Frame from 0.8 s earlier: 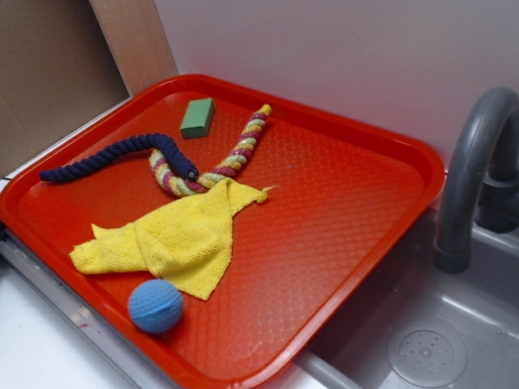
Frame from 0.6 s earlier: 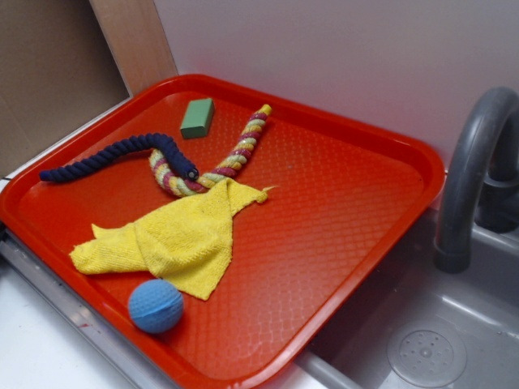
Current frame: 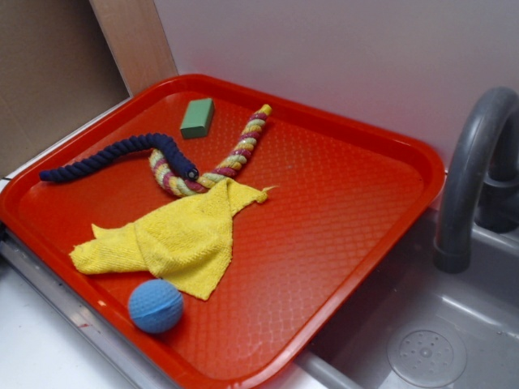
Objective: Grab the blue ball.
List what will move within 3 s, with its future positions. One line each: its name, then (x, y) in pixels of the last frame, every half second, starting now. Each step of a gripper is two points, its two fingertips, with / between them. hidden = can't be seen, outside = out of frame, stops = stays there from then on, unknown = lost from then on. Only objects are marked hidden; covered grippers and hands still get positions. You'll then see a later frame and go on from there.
blue ball: (156, 306) (156, 306) (156, 306) (156, 306) (148, 297) (137, 286) (131, 279)
robot's right gripper: outside (26, 94)/(59, 99) (79, 206)/(119, 227) (114, 261)/(160, 292) (150, 301)/(189, 334) (153, 322)/(184, 355) (122, 207)/(142, 222)

